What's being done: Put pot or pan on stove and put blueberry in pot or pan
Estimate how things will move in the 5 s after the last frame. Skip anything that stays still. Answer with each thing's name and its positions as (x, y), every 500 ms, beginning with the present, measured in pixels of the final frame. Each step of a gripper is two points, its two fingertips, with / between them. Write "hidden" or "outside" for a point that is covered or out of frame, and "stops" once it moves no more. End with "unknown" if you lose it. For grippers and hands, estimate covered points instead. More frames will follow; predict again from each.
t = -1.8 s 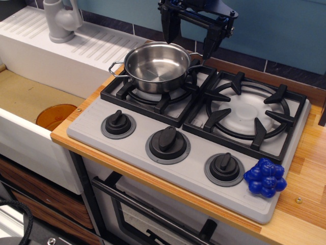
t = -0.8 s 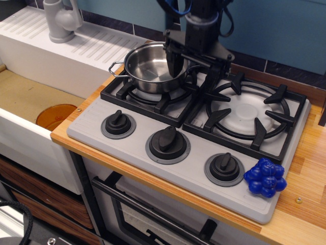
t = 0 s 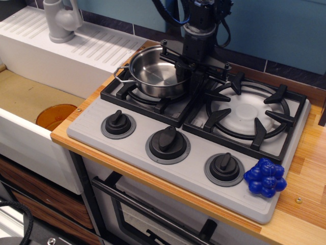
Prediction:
steel pot: (162, 71) (181, 64) (200, 56) (249, 74) (257, 96) (256, 103) stops
black robot gripper: (182, 83)/(193, 88) (204, 76)/(215, 81) (227, 68)/(237, 73) (276, 92)/(287, 99) (280, 114)/(291, 121) (267, 117)/(288, 128) (256, 103)/(294, 120) (256, 92)/(301, 111) (256, 92)/(301, 111) (261, 115)/(309, 134) (249, 143)/(298, 160)

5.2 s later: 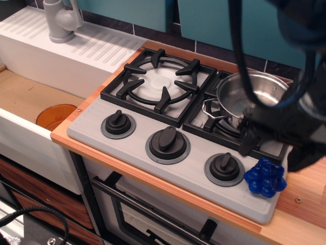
blue toy blueberry cluster: (265, 178) (267, 178) (277, 173) (287, 156) (298, 139) (276, 100) (255, 85) (254, 107) (254, 111) stops
black robot gripper: (243, 155)/(291, 171) (246, 175)/(294, 190) (253, 175)/(300, 190) (262, 160)/(309, 176) (270, 146)/(318, 162) (250, 109)/(295, 122) (232, 95)/(275, 105) (238, 97)/(282, 109) (238, 90)/(284, 105) (233, 103)/(281, 117) (228, 116)/(278, 130)

